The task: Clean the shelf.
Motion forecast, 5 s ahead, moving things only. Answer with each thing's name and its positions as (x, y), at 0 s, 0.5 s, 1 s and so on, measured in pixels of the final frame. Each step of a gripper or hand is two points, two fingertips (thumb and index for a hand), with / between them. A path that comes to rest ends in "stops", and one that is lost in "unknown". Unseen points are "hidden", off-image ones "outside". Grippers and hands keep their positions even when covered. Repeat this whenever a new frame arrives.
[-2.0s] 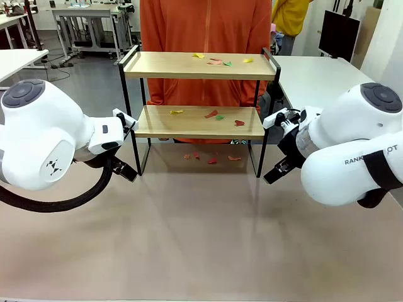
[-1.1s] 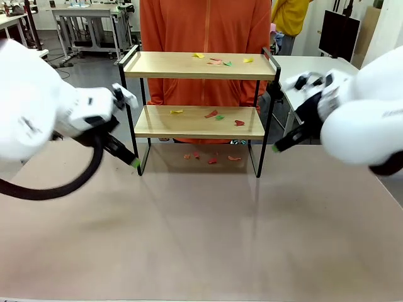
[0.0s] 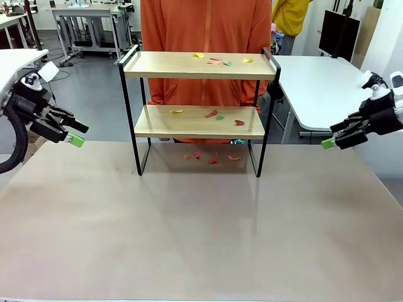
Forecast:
turquoise microfiber duster: (239, 148) (239, 147) (239, 147) (240, 140) (246, 113) (266, 93) (278, 76) (284, 60) (295, 65) (302, 75) (303, 78)
human hand: outside outside outside outside (254, 115)/(259, 121) (276, 91)/(273, 102) (289, 71)/(280, 87) (294, 58)/(282, 76) (303, 64)/(291, 82) (308, 71)/(296, 91) (308, 74)/(296, 94)
robot's left gripper: (83, 144)/(88, 131) (84, 140)/(88, 128) (78, 130)/(84, 121) (72, 135)/(83, 122) (73, 135)/(83, 122) (69, 128)/(79, 113) (59, 124)/(70, 109) stops
robot's right gripper: (332, 131)/(323, 145) (332, 131)/(323, 144) (332, 125)/(329, 138) (323, 135)/(322, 150) (325, 134)/(325, 149) (332, 126)/(334, 142) (333, 125)/(336, 140) (336, 122)/(338, 138) stops

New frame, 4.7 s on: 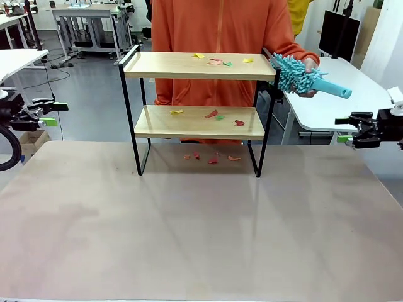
turquoise microfiber duster: (302, 77) (302, 76) (299, 73) (296, 72) (296, 74) (296, 74) (295, 75) (294, 76) stops
human hand: (307, 72)/(296, 93) (307, 72)/(295, 92) (304, 70)/(292, 90) (301, 70)/(289, 90) (301, 72)/(289, 91) (302, 73)/(290, 93) (301, 74)/(290, 93) (300, 76)/(289, 94) stops
robot's right gripper: (336, 123)/(338, 138) (336, 123)/(338, 138) (352, 112)/(356, 128) (392, 77)/(393, 90) (396, 65)/(389, 77) (401, 66)/(395, 78) outside/(389, 52) (370, 56)/(350, 51) (359, 64)/(337, 61) (348, 73)/(325, 72) (336, 92)/(312, 93)

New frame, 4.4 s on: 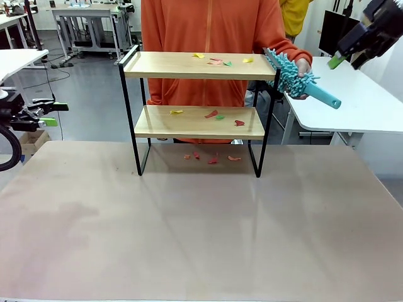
turquoise microfiber duster: (294, 77) (294, 78) (293, 79) (293, 79) (294, 78) (296, 80) (303, 82) (305, 85) (304, 86) (312, 87) (337, 111)
human hand: (300, 77)/(289, 96) (300, 78)/(289, 97) (299, 79)/(289, 98) (299, 79)/(289, 98) (300, 78)/(289, 98) (299, 77)/(288, 97) (294, 94)/(295, 106) outside outside outside outside
robot's right gripper: (352, 71)/(329, 68) (339, 89)/(315, 89) (333, 100)/(309, 101) (334, 104)/(310, 105) (329, 102)/(319, 102) (324, 106)/(321, 107) (333, 103)/(329, 103) (338, 103)/(335, 103) (337, 104)/(333, 105) (351, 105)/(347, 105) outside/(402, 113)

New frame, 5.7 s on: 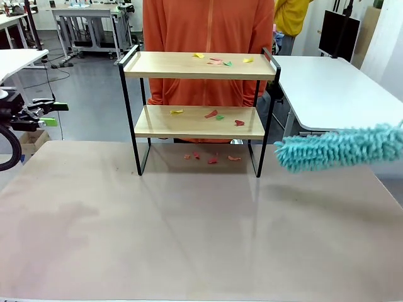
turquoise microfiber duster: (372, 145) (331, 182) (320, 194) (319, 196) (319, 196) (319, 196) (319, 196) (269, 164) (244, 148) (229, 138) (211, 124)
human hand: outside outside outside (220, 89)/(221, 99) (211, 100)/(215, 108) (209, 103)/(213, 110) (208, 102)/(213, 110) (234, 109)/(239, 117) outside outside outside
robot's right gripper: outside (400, 164)/outside (383, 173)/(387, 177) (385, 172)/(389, 176) (385, 172)/(389, 176) (385, 172)/(389, 176) (385, 172)/(389, 176) (343, 157)/(345, 161) (288, 153)/(286, 156) (284, 152)/(282, 155) (260, 144)/(256, 147)

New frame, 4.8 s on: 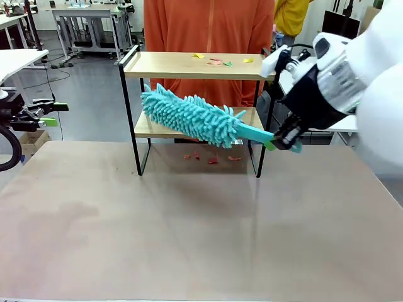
turquoise microfiber duster: (217, 123) (201, 125) (188, 120) (177, 119) (168, 119) (157, 118) (156, 116) (157, 114) (159, 116) (168, 116) (186, 113)
robot's right gripper: (271, 145)/(268, 148) (245, 152)/(241, 155) (219, 145)/(215, 147) (213, 146)/(208, 148) (195, 146)/(191, 148) (181, 147)/(176, 148) (173, 146)/(168, 146) (169, 143)/(164, 144) (170, 149)/(165, 149) (170, 149)/(165, 150) (186, 143)/(182, 143)

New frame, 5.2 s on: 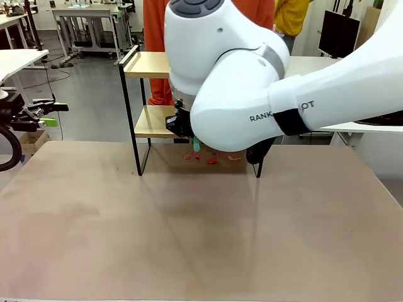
turquoise microfiber duster: (193, 112) (219, 112) (241, 110) (258, 109) (255, 111) (239, 113) (233, 123) (266, 158) (298, 193) (318, 214) (318, 215)
robot's right gripper: (197, 142)/(192, 142) (227, 143)/(223, 143) (263, 143)/(258, 143) (271, 135)/(266, 135) (272, 139)/(266, 139) (267, 138)/(261, 139) (262, 136)/(257, 138) (307, 161)/(304, 164) (373, 203)/(373, 207) (398, 207)/(398, 211) (398, 207)/(398, 212)

